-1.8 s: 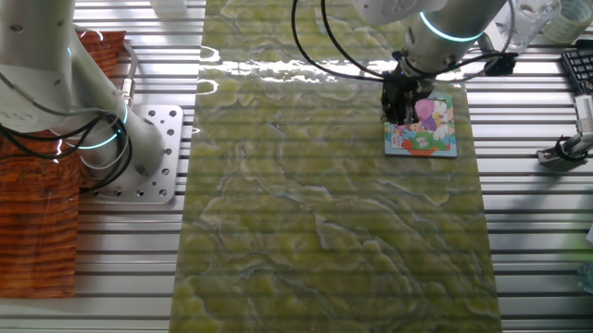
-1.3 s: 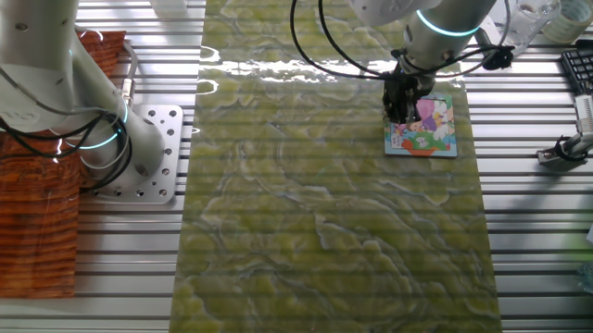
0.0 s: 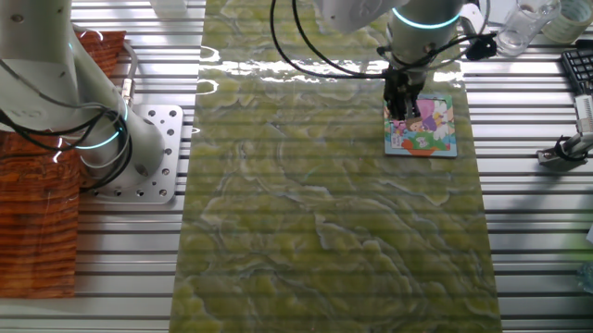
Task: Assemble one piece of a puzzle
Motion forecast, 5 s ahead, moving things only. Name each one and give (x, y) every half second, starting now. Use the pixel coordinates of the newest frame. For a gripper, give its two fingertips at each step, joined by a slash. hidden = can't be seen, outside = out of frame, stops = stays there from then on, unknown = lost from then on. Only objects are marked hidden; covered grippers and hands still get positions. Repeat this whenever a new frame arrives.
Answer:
gripper: (394, 117)/(394, 117) (395, 117)/(395, 117) (397, 118)/(397, 118) (398, 114)/(398, 114) (398, 107)/(398, 107) stops

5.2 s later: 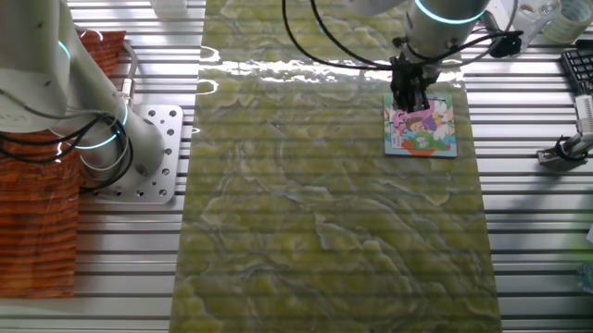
gripper: (398, 107)/(398, 107) (404, 104)/(404, 104) (405, 108)/(405, 108) (406, 111)/(406, 111) (406, 116)/(406, 116) (402, 119)/(402, 119) stops

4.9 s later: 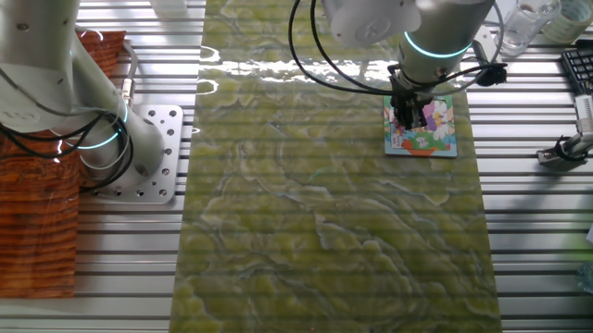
gripper: (399, 121)/(399, 121) (400, 121)/(400, 121) (400, 120)/(400, 120) (400, 120)/(400, 120) (402, 118)/(402, 118) (402, 116)/(402, 116) (401, 115)/(401, 115) (397, 109)/(397, 109) stops

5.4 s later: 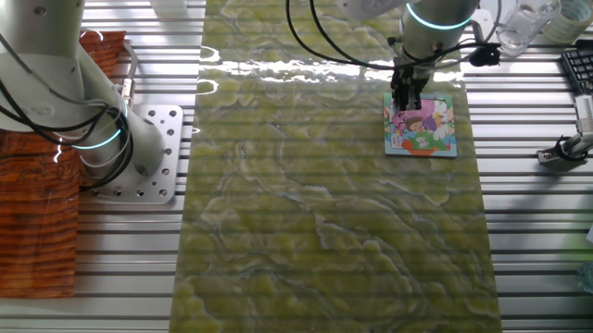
gripper: (398, 106)/(398, 106) (398, 108)/(398, 108) (401, 107)/(401, 107) (402, 108)/(402, 108) (406, 102)/(406, 102) (399, 108)/(399, 108) (394, 111)/(394, 111) (394, 110)/(395, 115) (401, 100)/(406, 124) (393, 93)/(405, 131) (393, 100)/(402, 130)

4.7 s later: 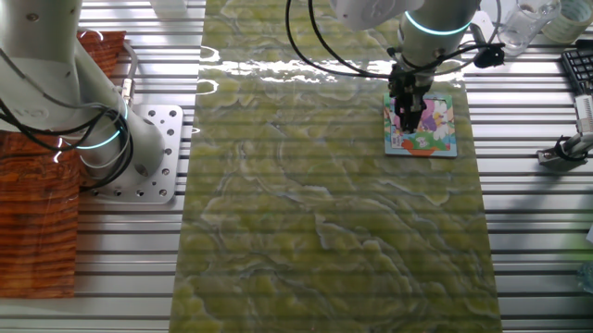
gripper: (394, 95)/(405, 131) (395, 104)/(402, 130) stops

